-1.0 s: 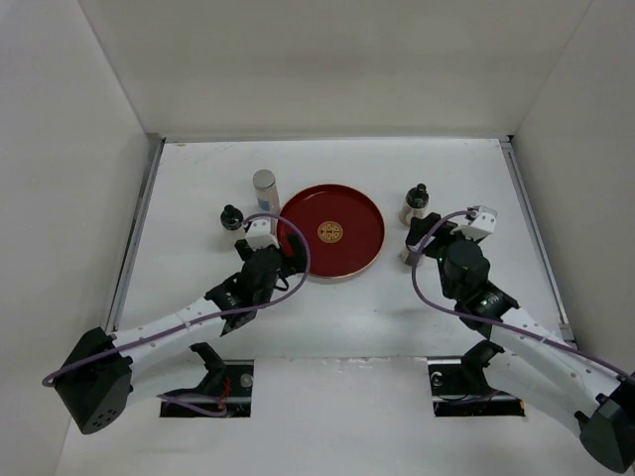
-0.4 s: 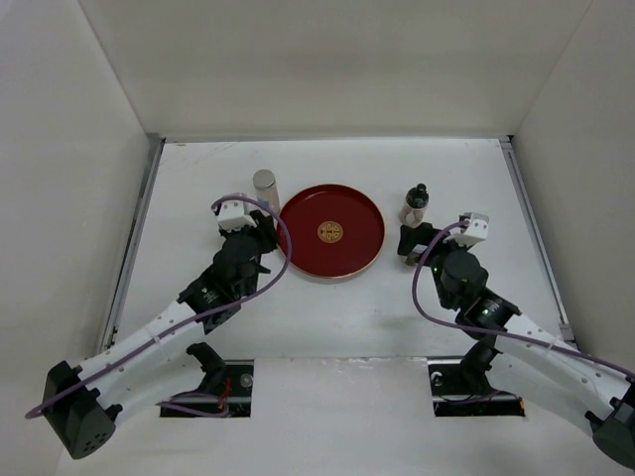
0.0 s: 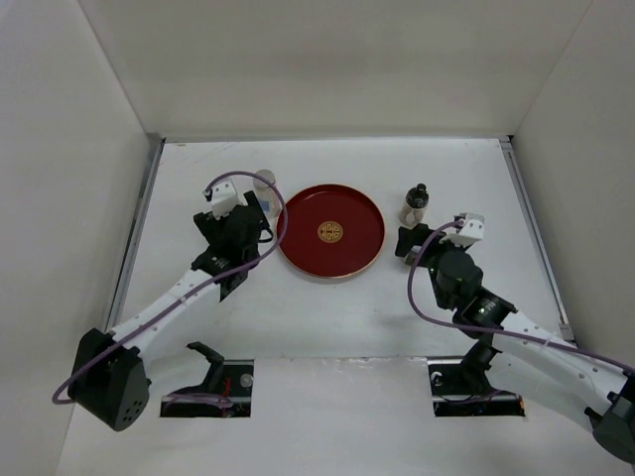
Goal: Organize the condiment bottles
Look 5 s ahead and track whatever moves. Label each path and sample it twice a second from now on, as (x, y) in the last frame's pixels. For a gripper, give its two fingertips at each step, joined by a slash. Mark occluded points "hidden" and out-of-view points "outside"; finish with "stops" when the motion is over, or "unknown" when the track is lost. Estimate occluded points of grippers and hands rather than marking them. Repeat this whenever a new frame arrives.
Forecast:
silver-lidded shaker with blue label: (266, 192) (266, 192) (266, 192) (266, 192) (266, 192) (266, 192) hidden (266, 192) (265, 193) (267, 200) (285, 218)
robot's left gripper: (217, 222)/(249, 209) (215, 220)/(242, 206) (221, 220)/(239, 211) (236, 214)/(258, 205) (296, 195)/(317, 192) (301, 191)/(328, 189) (259, 166)/(292, 158) (247, 188)/(277, 180) (250, 181)/(271, 174) (242, 200)/(263, 193) (275, 203)/(297, 199)

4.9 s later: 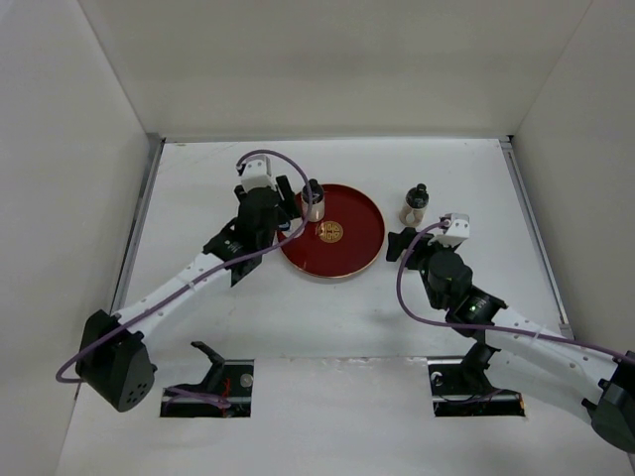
silver-lidded shaker with blue label: (282, 215) (295, 225) stops
short white-lidded jar: (412, 251) (412, 251) (412, 251) (412, 251) hidden hidden hidden hidden (340, 248) stops
black-capped tan spice bottle: (414, 205) (414, 205) (414, 205) (414, 205) (414, 205) (414, 205) (414, 205) (414, 205) (414, 205) (412, 205) (377, 207)
robot's left gripper: (269, 198)/(292, 194) (282, 211)/(304, 209) (272, 211)/(307, 207) (250, 236)/(282, 230) (243, 246)/(274, 239) (243, 246)/(273, 239) (244, 247)/(274, 240) (240, 247)/(270, 239) stops
robot's right gripper: (390, 232)/(423, 236) (401, 234)/(430, 239) (410, 236)/(445, 244) (407, 229)/(438, 237) (410, 227)/(441, 236) (404, 246)/(429, 251) (390, 238)/(416, 240) (329, 245)/(354, 240) (381, 192)/(414, 198) (404, 188)/(428, 193) (375, 186)/(398, 188)

